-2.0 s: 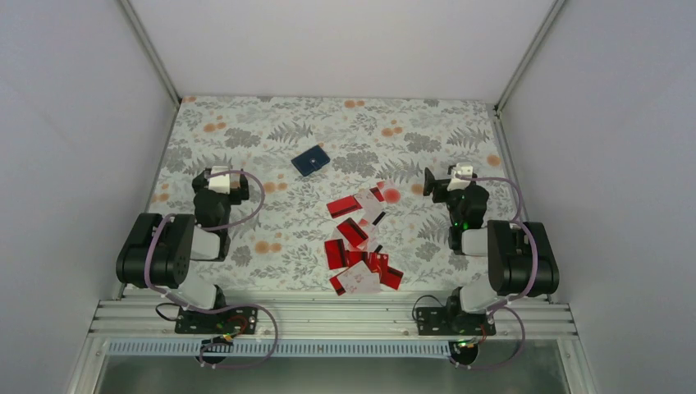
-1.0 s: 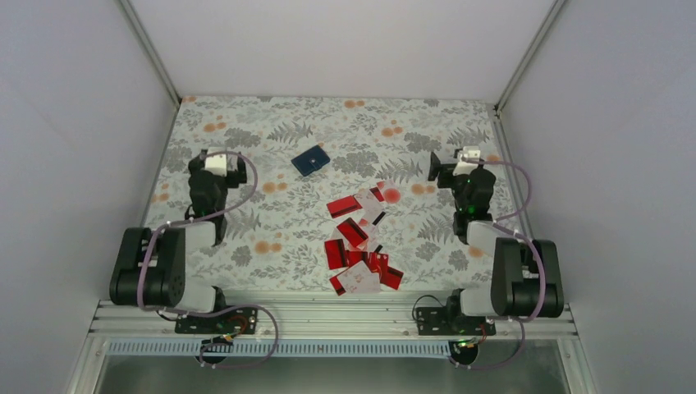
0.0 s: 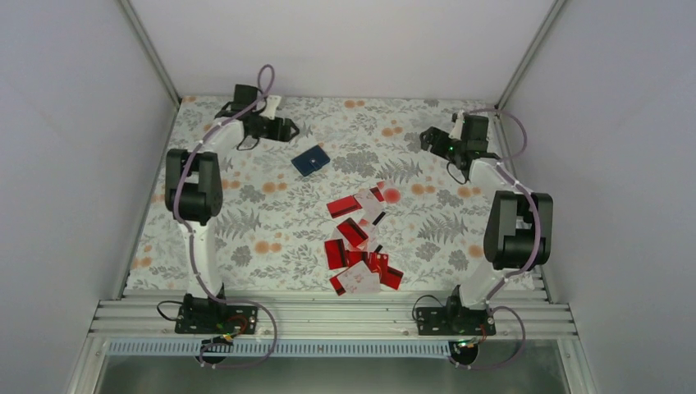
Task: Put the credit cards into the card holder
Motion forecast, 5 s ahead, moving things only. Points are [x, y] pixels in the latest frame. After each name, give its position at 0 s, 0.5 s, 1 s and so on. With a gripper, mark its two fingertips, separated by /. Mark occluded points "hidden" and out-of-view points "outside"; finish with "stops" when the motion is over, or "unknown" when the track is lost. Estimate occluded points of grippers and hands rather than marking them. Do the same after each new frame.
dark blue card holder: [311, 161] [311, 161] [311, 175] [308, 197] [307, 199] [305, 201] [302, 196] [294, 181] [282, 169] [277, 168] [273, 168]
robot's left gripper: [280, 128]/[298, 131] [298, 157]/[310, 159] [300, 177]/[303, 177] [295, 202]/[297, 201] [278, 204]/[293, 200] [287, 202]/[294, 201] [294, 197]/[294, 197] [285, 173]/[286, 173] [271, 165]/[272, 164] [263, 173]/[264, 173] [263, 167]/[264, 166]
robot's right gripper: [421, 134]/[445, 145] [403, 140]/[424, 149] [381, 144]/[399, 150] [324, 166]/[340, 169] [312, 183]/[324, 184] [310, 189]/[317, 191] [311, 187]/[318, 189] [309, 164]/[327, 165] [305, 159]/[324, 158] [283, 181]/[299, 180] [271, 174]/[286, 173]

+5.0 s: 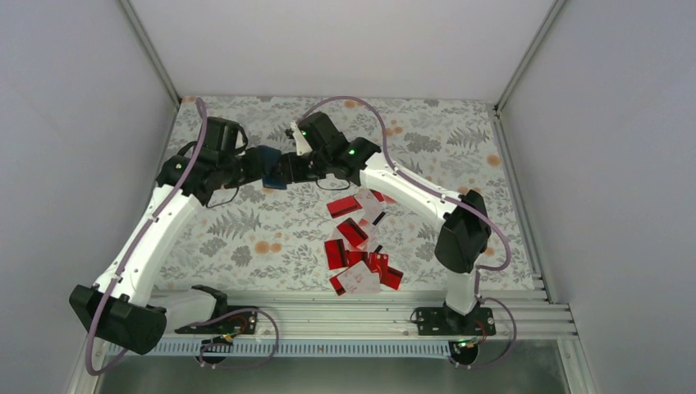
dark blue card holder: [273, 168] [272, 173] [269, 174] [269, 174] [271, 173] [275, 170] [280, 170] [288, 171] [292, 172] [294, 175] [292, 187]
robot's left gripper: [263, 166]/[264, 166] [266, 171]/[267, 171] [266, 171]/[267, 171] [267, 171]/[268, 170] [266, 169]/[267, 169] [266, 168]/[267, 168] [272, 169]/[273, 168] [279, 169]/[280, 169] [283, 168]/[284, 167] [284, 172]/[285, 172] [285, 185]/[288, 184]
robot's right gripper: [271, 174]/[286, 173] [274, 176]/[286, 174] [274, 176]/[279, 175] [276, 175]/[277, 175] [289, 180]/[291, 180] [315, 193]/[327, 192] [300, 167]/[316, 164] [301, 172]/[310, 172] [304, 177]/[310, 178] [305, 182]/[307, 183] [307, 190]/[309, 191]

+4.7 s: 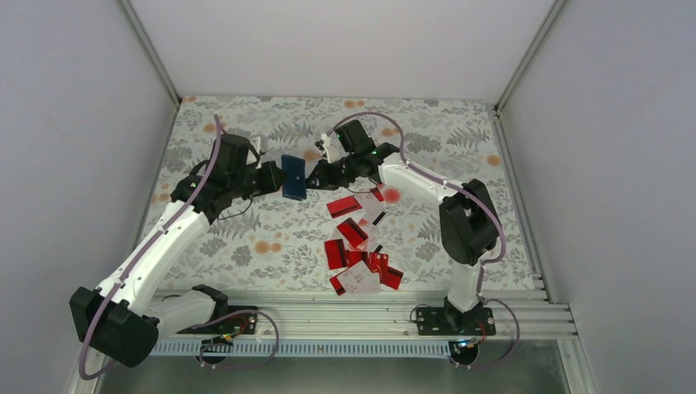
dark blue card holder: [294, 177] [291, 196] [290, 207] [289, 210] [288, 211] [288, 212] [288, 211] [288, 214] [287, 218] [289, 223] [290, 226]
robot's left gripper: [285, 175]/[286, 175] [273, 208]/[289, 204] [258, 216]/[285, 210] [268, 213]/[295, 210] [271, 212]/[297, 214] [265, 208]/[281, 209] [265, 209]/[267, 209] [268, 214]/[269, 213] [265, 218]/[266, 218] [270, 224]/[271, 224] [259, 239]/[274, 230]
robot's right gripper: [305, 186]/[306, 186] [307, 197]/[308, 197] [307, 208]/[308, 208] [309, 212]/[310, 212] [310, 212]/[311, 212] [312, 215]/[313, 215] [314, 216]/[316, 216] [308, 208]/[316, 208] [304, 199]/[314, 200] [286, 216]/[294, 217] [291, 223]/[298, 223]

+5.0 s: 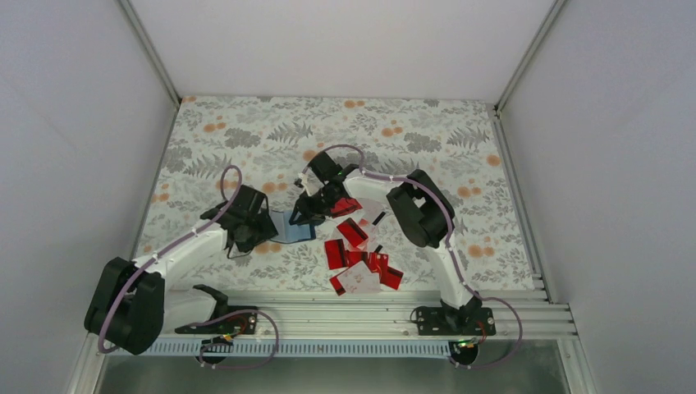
dark blue card holder: [290, 226] [291, 225] [293, 225] [294, 225] [295, 226] [296, 224] [295, 222] [291, 222] [291, 220] [293, 213] [293, 209]
robot's left gripper: [257, 239]/[274, 230] [268, 194]/[279, 190] [299, 197]/[306, 196] [297, 198]/[304, 197] [276, 224]/[291, 220] [295, 227]/[306, 226] [292, 222]/[304, 221] [276, 218]/[289, 215] [267, 220]/[277, 217] [273, 222]/[283, 218] [276, 226]/[286, 222]
robot's right gripper: [291, 223]/[298, 223] [292, 223]/[299, 222] [292, 223]/[299, 223] [292, 223]/[299, 222] [292, 222]/[299, 222] [293, 222]/[300, 221] [297, 219]/[303, 218] [298, 220]/[303, 219] [298, 214]/[304, 213] [294, 197]/[300, 197] [315, 192]/[325, 189]

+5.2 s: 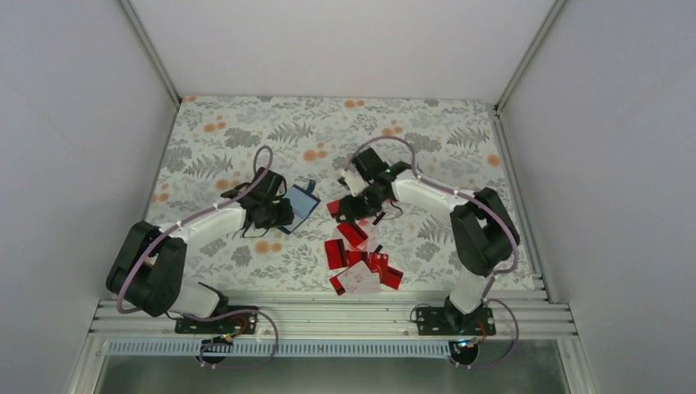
robot's left gripper: [282, 218]/[293, 216] [311, 220]/[320, 223] [343, 252]/[349, 256] [358, 269]/[362, 273] [358, 277]/[362, 281] [356, 283]/[359, 287] [358, 284]/[361, 287] [367, 272]/[370, 277] [365, 274]/[369, 278] [366, 283]/[369, 287] [371, 268]/[375, 272]
robot's right gripper: [338, 219]/[350, 216] [364, 250]/[378, 254] [371, 274]/[386, 282] [372, 284]/[386, 293] [369, 291]/[383, 300] stops

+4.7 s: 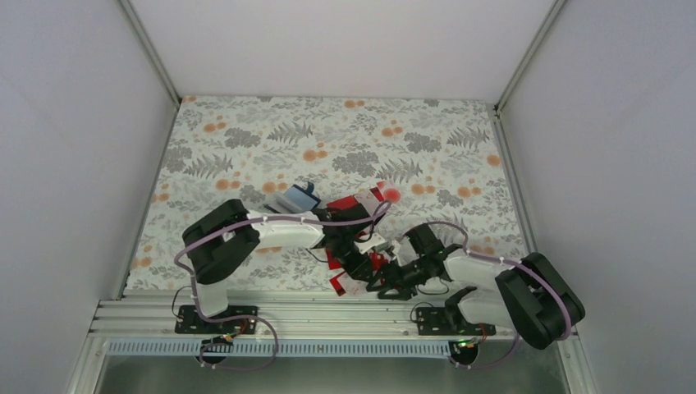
white patterned card: [363, 283] [363, 284] [363, 285] [362, 287] [362, 287] [362, 286] [362, 282] [361, 280] [362, 276] [357, 247] [350, 214]
robot's left gripper: [367, 276]/[371, 280] [364, 270]/[368, 275] [365, 276]/[369, 281] [365, 277]/[369, 282] [365, 276]/[369, 280] [364, 274]/[368, 278] [363, 272]/[367, 276] [362, 269]/[366, 272] [356, 252]/[361, 255] [343, 223]/[354, 228] [324, 201]/[331, 204]
robot's right gripper: [367, 288]/[379, 296] [368, 289]/[379, 296] [367, 289]/[379, 297] [368, 288]/[379, 295] [369, 286]/[379, 292] [369, 282]/[378, 287] [367, 275]/[374, 279] [369, 277]/[370, 278] [368, 270]/[369, 271] [367, 244]/[367, 245] [361, 205]/[362, 206]

